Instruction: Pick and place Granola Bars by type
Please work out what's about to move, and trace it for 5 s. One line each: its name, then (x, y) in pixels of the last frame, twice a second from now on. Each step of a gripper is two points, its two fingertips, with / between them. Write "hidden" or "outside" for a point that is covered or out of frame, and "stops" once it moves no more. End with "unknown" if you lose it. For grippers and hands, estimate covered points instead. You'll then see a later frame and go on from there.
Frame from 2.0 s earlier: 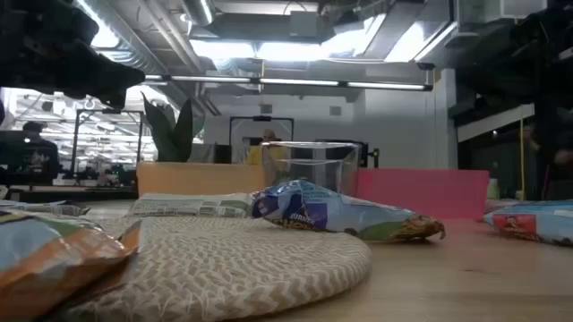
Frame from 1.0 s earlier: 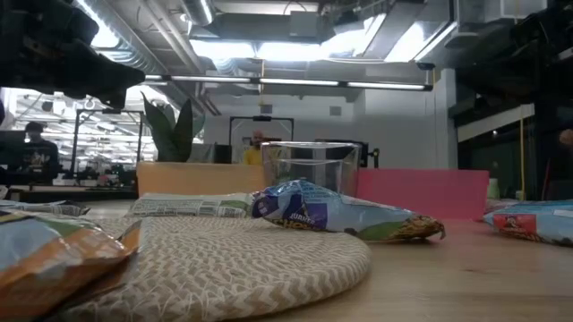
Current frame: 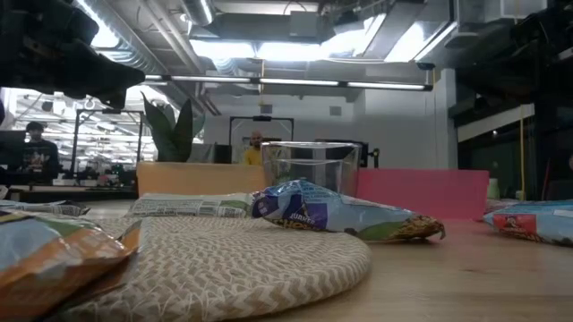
robot's right gripper: (468, 72)/(462, 76) (468, 72)/(462, 76) (468, 72)/(462, 76) (468, 72)/(462, 76) (468, 72)/(462, 76) (468, 72)/(462, 76) (468, 72)/(462, 76) (468, 72)/(462, 76) (468, 72)/(462, 76) (468, 72)/(462, 76) (468, 55)/(462, 60)

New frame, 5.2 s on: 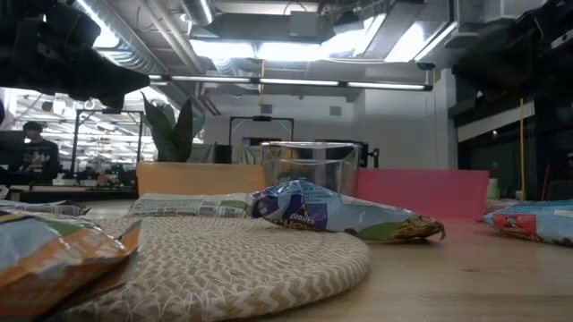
robot's right gripper: (463, 63)/(458, 69) (454, 65)/(451, 72) (462, 76)/(468, 90) (508, 71)/(518, 77) (522, 93)/(531, 95) (500, 139)/(509, 139) (497, 181)/(512, 178) (482, 198)/(499, 196) (487, 209)/(505, 206) (494, 216)/(508, 215) (498, 216)/(503, 216)

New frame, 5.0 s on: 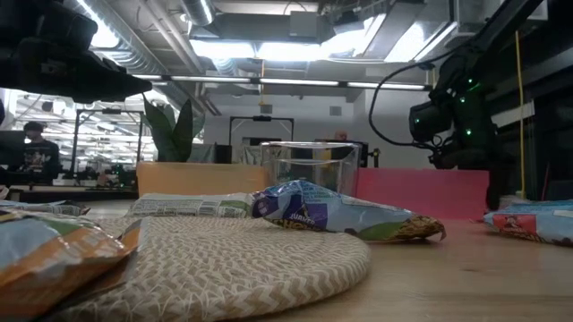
white granola bar: (500, 203) (491, 170) (483, 138) (436, 89) hidden hidden hidden hidden hidden hidden hidden
robot's right gripper: (498, 216)/(503, 216) (494, 199)/(498, 199) (470, 138)/(473, 138) (426, 60)/(429, 63) (396, 90)/(399, 93) (384, 146)/(387, 148) (389, 183)/(392, 184) (394, 189)/(397, 189) (391, 188)/(398, 189) (384, 166)/(393, 170) (412, 96)/(418, 106)

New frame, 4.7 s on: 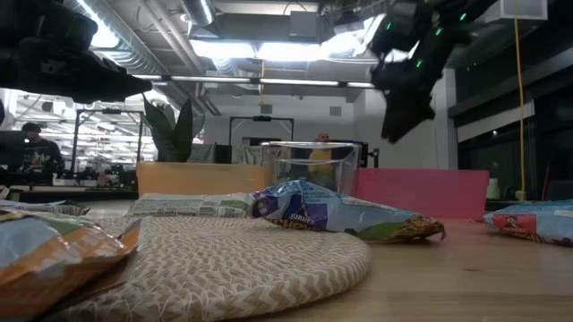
blue and red granola bar: (548, 223) (548, 223) (548, 223) (548, 223) (548, 223) (548, 223) (548, 223) (548, 223) (546, 221) (542, 172) (530, 118)
robot's right gripper: (385, 137)/(393, 142) (428, 64)/(432, 80) outside/(470, 29) outside/(530, 40) outside (557, 142)/outside (565, 206)/outside outside outside (566, 196)/outside (520, 116)/(528, 121)

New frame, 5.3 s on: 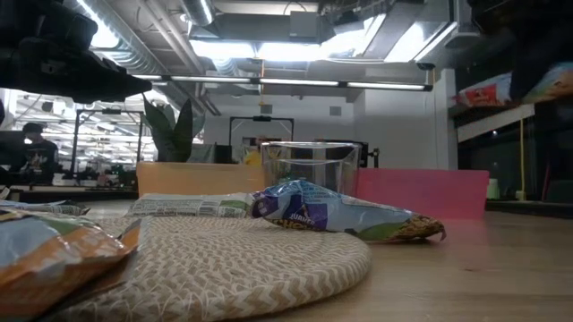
blue and red granola bar: (521, 88) (484, 62) (450, 31) (428, 59) (406, 100) (394, 132) (389, 156) (388, 176) (387, 196) (389, 200) (389, 201)
robot's right gripper: (521, 99)/(528, 104) (472, 68)/(477, 73) (442, 29)/(446, 35) (425, 68)/(429, 70) (395, 111)/(399, 113) (387, 141)/(391, 141) (383, 166)/(387, 166) (389, 190)/(393, 190) (385, 202)/(388, 202) (399, 198)/(405, 198) (395, 166)/(409, 169)

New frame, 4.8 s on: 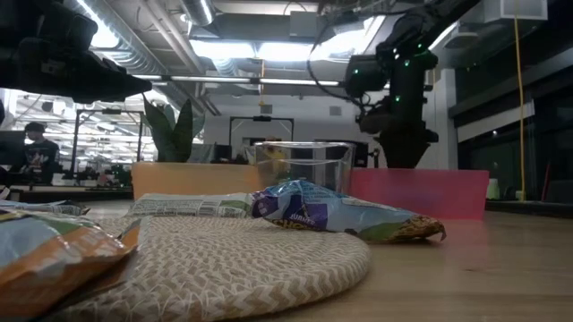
robot's right gripper: (393, 181)/(405, 183) (403, 137)/(416, 142) (432, 109)/(446, 118) (493, 81)/(508, 97) outside outside outside outside outside outside outside

